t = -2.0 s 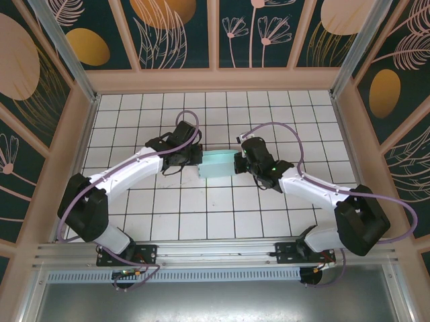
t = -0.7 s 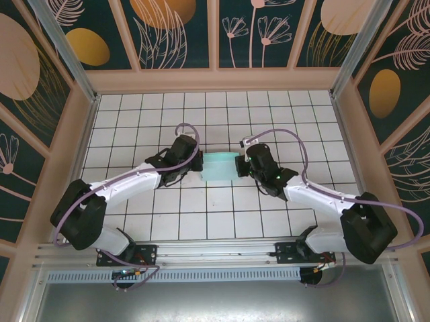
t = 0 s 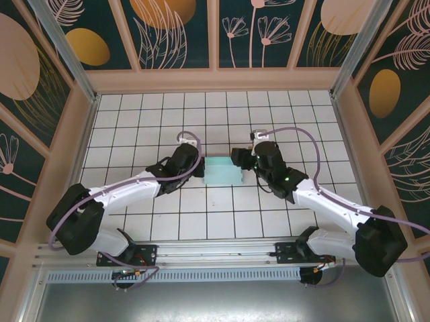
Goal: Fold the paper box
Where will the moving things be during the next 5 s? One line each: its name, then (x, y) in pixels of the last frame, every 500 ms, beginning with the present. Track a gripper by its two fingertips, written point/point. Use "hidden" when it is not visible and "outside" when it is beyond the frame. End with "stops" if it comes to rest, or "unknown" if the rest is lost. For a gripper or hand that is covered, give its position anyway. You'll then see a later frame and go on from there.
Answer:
robot's left gripper: (201, 161)/(201, 161) (195, 162)/(195, 162) (196, 157)/(196, 157) (199, 156)/(199, 156) (197, 157)/(204, 158) (197, 159)/(207, 161) (201, 159)/(216, 164) (194, 150)/(213, 149) (197, 164)/(215, 161) (200, 162)/(216, 159) (200, 162)/(216, 159)
robot's right gripper: (235, 149)/(249, 149) (235, 153)/(248, 157) (239, 144)/(250, 151) (237, 153)/(244, 158) (238, 154)/(246, 161) (238, 154)/(246, 161) (238, 153)/(245, 160) (238, 153)/(245, 160) (238, 154)/(246, 161) (238, 151)/(247, 157) (246, 157)/(247, 157)

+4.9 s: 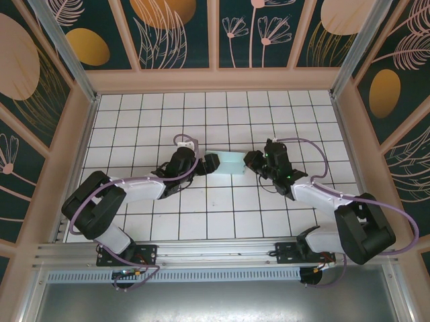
robot's left gripper: (200, 162)/(216, 159) (201, 162)/(217, 159) (201, 162)/(217, 159) (203, 161)/(220, 159) (199, 148)/(217, 146) (202, 158)/(208, 157) (205, 155)/(208, 154) (208, 153)/(208, 153) (200, 153)/(213, 150) (202, 131)/(220, 128) (169, 143)/(187, 136)
robot's right gripper: (246, 157)/(247, 157) (246, 159)/(247, 160) (245, 156)/(252, 161) (243, 155)/(249, 159) (243, 154)/(248, 158) (243, 154)/(248, 158) (243, 154)/(248, 158) (243, 153)/(248, 157) (241, 150)/(250, 156) (241, 135)/(255, 140) (215, 151)/(228, 135)

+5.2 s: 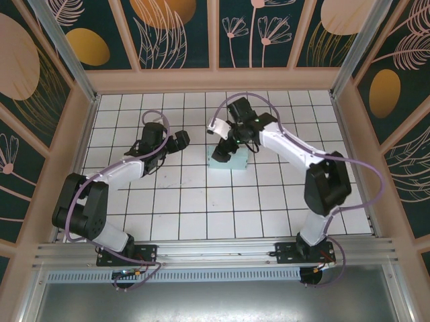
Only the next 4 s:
light blue paper box: (228, 158) (228, 158) (225, 154) (223, 150) (220, 146) stops
robot's left gripper: (166, 143)/(185, 137) (167, 144)/(185, 138) (166, 144)/(184, 138) (157, 149)/(173, 140) (157, 150)/(174, 141) (153, 147)/(171, 139) (120, 148)/(144, 142) (113, 152)/(137, 148) (114, 149)/(138, 145)
robot's right gripper: (214, 155)/(222, 136) (220, 160)/(222, 147) (222, 155)/(223, 147) (210, 149)/(211, 140) (214, 149)/(215, 139) (210, 158)/(216, 136) (256, 144)/(277, 134) (294, 147)/(317, 150) (291, 146)/(313, 150)

